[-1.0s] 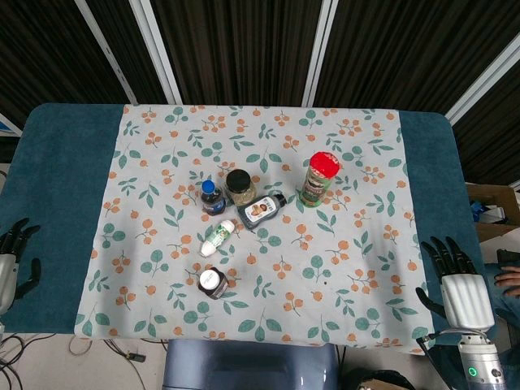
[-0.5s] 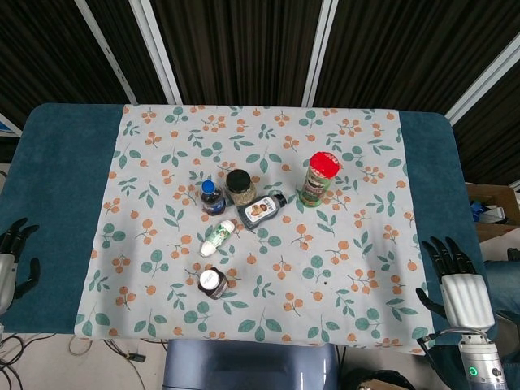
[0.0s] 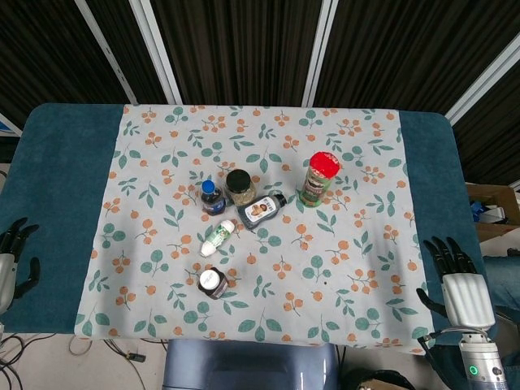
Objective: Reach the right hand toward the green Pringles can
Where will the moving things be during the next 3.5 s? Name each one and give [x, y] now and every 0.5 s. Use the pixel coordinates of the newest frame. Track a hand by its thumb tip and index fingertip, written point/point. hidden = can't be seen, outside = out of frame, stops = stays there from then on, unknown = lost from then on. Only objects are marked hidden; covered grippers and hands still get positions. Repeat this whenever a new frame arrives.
right robot hand: [418, 289]/[425, 241] [403, 287]/[412, 232] [370, 233]/[384, 181] [329, 205]/[343, 159] [305, 200]/[317, 163] [306, 194]/[312, 168] [307, 194]/[316, 168] [310, 196]/[322, 167]

